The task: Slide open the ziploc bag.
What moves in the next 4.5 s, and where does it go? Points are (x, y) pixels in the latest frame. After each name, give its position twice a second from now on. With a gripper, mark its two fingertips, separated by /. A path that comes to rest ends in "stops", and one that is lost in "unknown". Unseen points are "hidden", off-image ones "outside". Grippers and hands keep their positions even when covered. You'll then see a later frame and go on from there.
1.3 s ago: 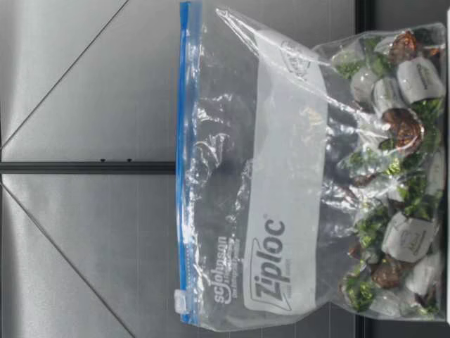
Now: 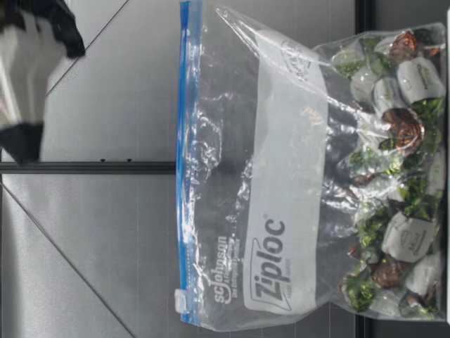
robot's left gripper: outside outside (208, 336)/outside (213, 332)/(213, 332) (205, 332)/(205, 332) (202, 332)/(202, 332) (207, 328)/(207, 328) (211, 330)/(211, 330) outside outside
robot's right gripper: (21, 147)/(28, 147) (74, 262)/(119, 241) (122, 290)/(159, 264) (114, 312)/(157, 283) (151, 327)/(185, 296) (175, 310)/(191, 295) (187, 274)/(189, 271) (198, 189)/(199, 190) (209, 93)/(211, 96) outside/(214, 1)

